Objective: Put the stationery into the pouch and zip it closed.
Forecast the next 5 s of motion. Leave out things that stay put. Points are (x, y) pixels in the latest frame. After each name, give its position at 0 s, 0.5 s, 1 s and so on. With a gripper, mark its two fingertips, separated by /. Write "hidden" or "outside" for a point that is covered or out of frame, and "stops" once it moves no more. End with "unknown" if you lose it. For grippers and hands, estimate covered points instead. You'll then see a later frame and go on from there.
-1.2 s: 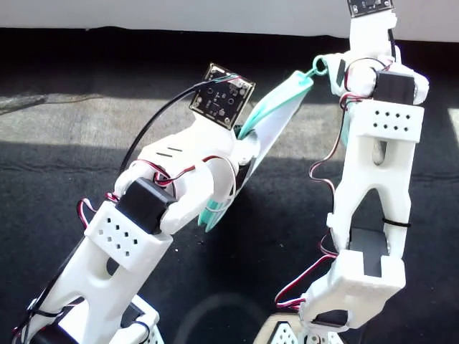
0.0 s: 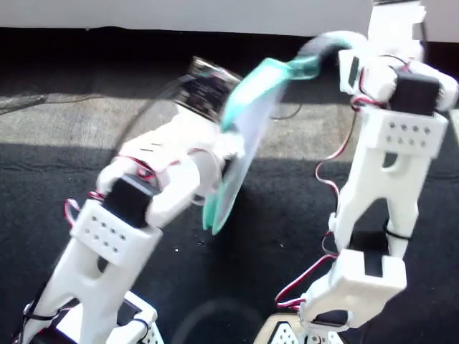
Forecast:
translucent zip pouch with mint trim: (237, 143) (170, 111) (160, 123) (151, 128) (193, 157) (212, 174) (213, 189) stops
left gripper: (232, 148)/(227, 145) (170, 116)/(163, 114) (166, 121)/(160, 118) (157, 125)/(152, 123) (220, 157)/(214, 153) (263, 166)/(237, 149) (189, 132)/(159, 122) (117, 186)/(90, 185) (123, 227)/(109, 226) (127, 249)/(119, 248) (125, 254)/(117, 253)
right gripper: (351, 63)/(360, 65) (333, 53)/(376, 62) (347, 59)/(403, 71) (358, 61)/(415, 75) (397, 71)/(434, 79) (390, 122)/(422, 129) (370, 142)/(399, 148) (329, 191)/(359, 196) (308, 217)/(335, 221) (299, 218)/(323, 225) (293, 231)/(311, 236)

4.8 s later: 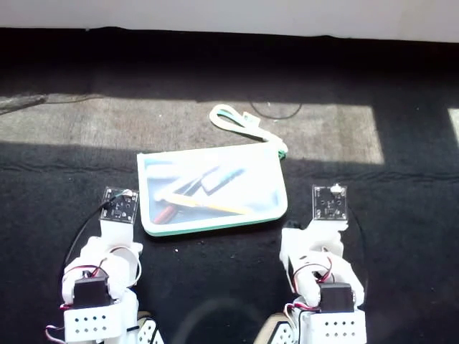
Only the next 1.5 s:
right gripper: (291, 224)/(312, 231) (296, 241)/(309, 243) (299, 248)/(308, 248) (299, 248)/(308, 248)

